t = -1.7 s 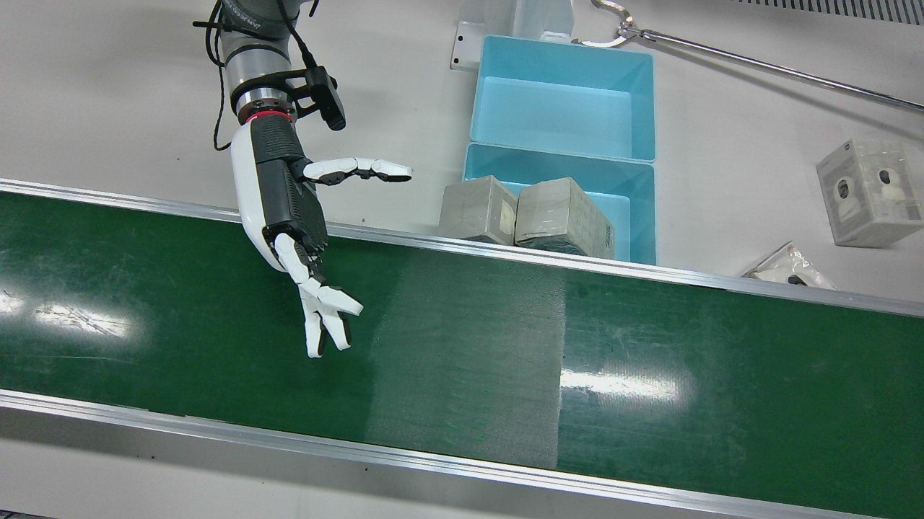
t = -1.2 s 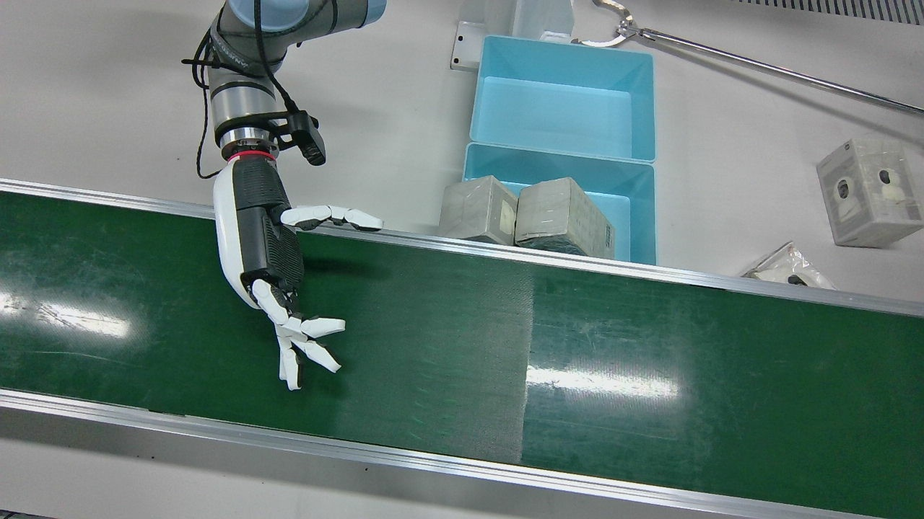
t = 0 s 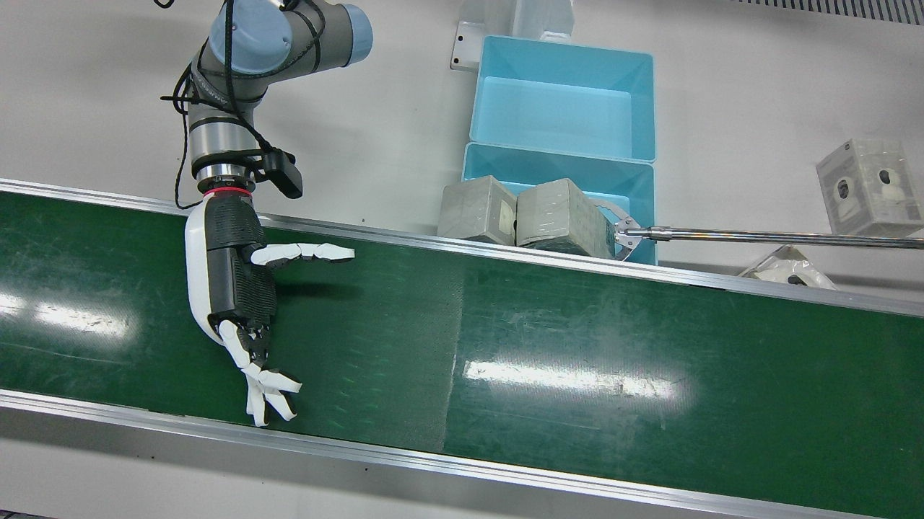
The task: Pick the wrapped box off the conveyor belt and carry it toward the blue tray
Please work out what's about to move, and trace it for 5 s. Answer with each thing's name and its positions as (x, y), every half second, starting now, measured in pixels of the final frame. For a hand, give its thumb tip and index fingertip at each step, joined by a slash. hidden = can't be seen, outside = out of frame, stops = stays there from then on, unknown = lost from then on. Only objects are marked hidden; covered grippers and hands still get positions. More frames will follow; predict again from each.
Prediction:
large plastic-wrapped white box: hidden hidden hidden hidden hidden (912, 392) (901, 388) (884, 381) (866, 374) (845, 369) (817, 364)
small wrapped grey box: (564, 223) (699, 225) (834, 226) (912, 226) hidden hidden hidden hidden hidden hidden hidden
long metal grabber tongs: (754, 236) hidden hidden hidden hidden (765, 62) stops
white five-fingered robot hand: (354, 254)/(299, 386) (356, 249)/(303, 382) (358, 244)/(308, 379) (367, 238)/(319, 373) (384, 232)/(341, 364) (402, 226)/(363, 355) (405, 222)/(367, 354) (399, 220)/(361, 357) (394, 218)/(355, 360) stops

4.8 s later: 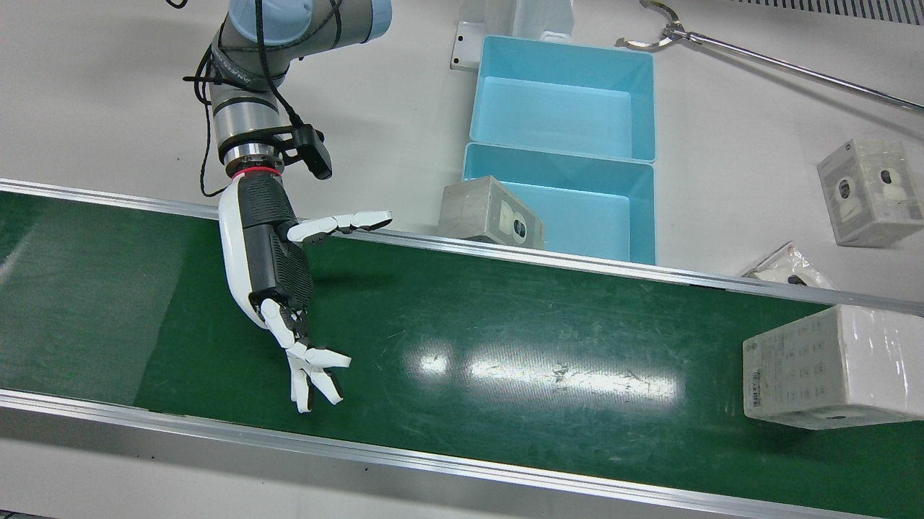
large plastic-wrapped white box: (833, 366) (797, 361) (761, 356) (725, 350) (688, 346) (652, 341) (616, 336) (580, 331) (547, 326) (515, 321) (479, 316)

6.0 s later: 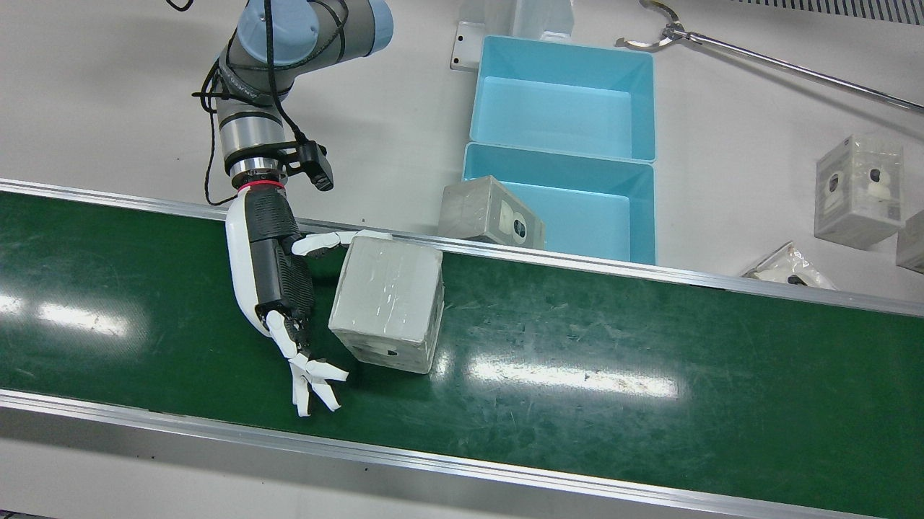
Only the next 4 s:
large plastic-wrapped white box: (388, 304) (374, 302) (439, 246) (523, 177) (606, 109) (646, 103) (686, 98) (689, 107) (683, 120)
white five-fingered robot hand: (390, 236)/(346, 376) (390, 236)/(348, 375) (441, 196)/(419, 308) (504, 145)/(506, 224) (567, 95)/(593, 143) (600, 86)/(640, 141) (633, 76)/(687, 140) (646, 61)/(696, 151) (655, 45)/(697, 164)

